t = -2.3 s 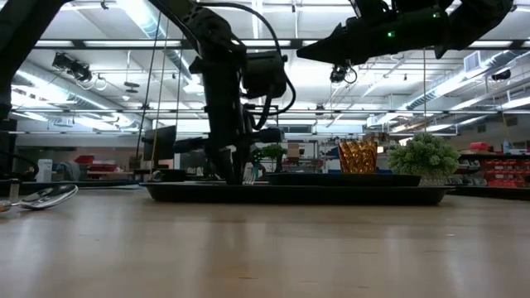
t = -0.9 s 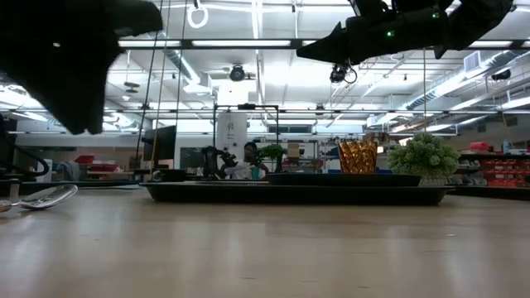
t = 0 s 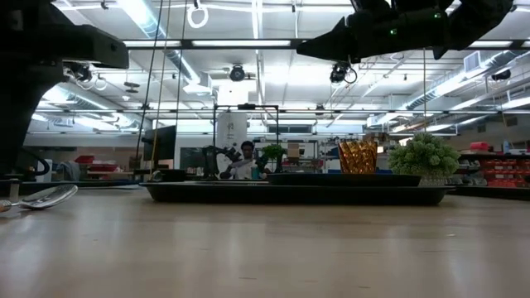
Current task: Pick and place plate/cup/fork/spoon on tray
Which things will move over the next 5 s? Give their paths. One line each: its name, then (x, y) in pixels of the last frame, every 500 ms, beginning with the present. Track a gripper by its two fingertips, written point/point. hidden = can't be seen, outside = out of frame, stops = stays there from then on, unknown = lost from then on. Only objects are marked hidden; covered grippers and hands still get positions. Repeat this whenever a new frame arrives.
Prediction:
spoon with wooden handle: (20, 202) (21, 202) (22, 202) (30, 188) (54, 137) (110, 108) (177, 123) (203, 121) (201, 137) (200, 153) (204, 164)
robot's left gripper: outside outside outside outside (14, 143)/(28, 144) (107, 111)/(116, 111) (170, 126)/(177, 127) (197, 124)/(203, 125) (195, 140)/(201, 141) (204, 146)/(209, 148) (195, 165)/(199, 167)

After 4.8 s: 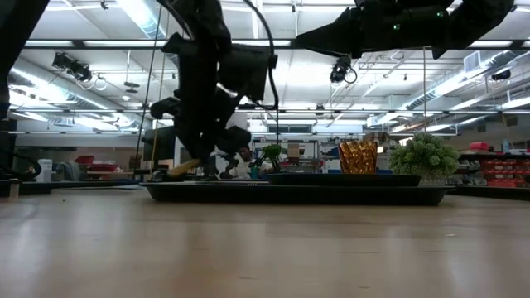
spoon with wooden handle: (200, 161) (208, 168) (212, 166) (213, 164) (212, 171) (213, 183) (212, 187) stops
robot's left gripper: (199, 159)/(203, 161) (207, 170)/(211, 171) (212, 169)/(217, 169) (211, 171)/(216, 170) (209, 180)/(214, 179) (193, 186)/(208, 183) (204, 148)/(215, 147) (211, 104)/(216, 104) (196, 72)/(194, 69) (152, 93)/(144, 87) (120, 69)/(106, 54)
robot's right gripper: (298, 39)/(296, 42) (297, 37)/(296, 40) (297, 34)/(296, 38) (297, 33)/(296, 37) (298, 28)/(296, 32) (299, 25)/(297, 28) (303, 25)/(303, 31) (331, 45)/(330, 53) (366, 59)/(365, 67) (374, 64)/(375, 73) (376, 71)/(379, 80)

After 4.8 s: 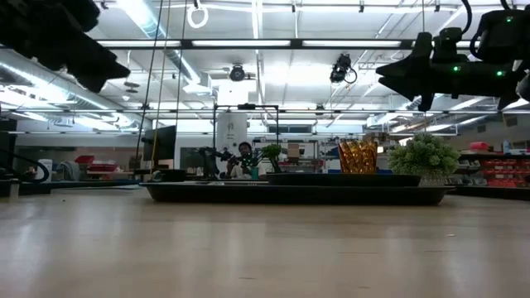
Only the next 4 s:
robot's left gripper: (129, 72)/(117, 59) (109, 62)/(91, 46) (103, 62)/(83, 45) (87, 48)/(61, 31) (85, 31)/(58, 10) (101, 57)/(79, 49) (108, 70)/(89, 64) stops

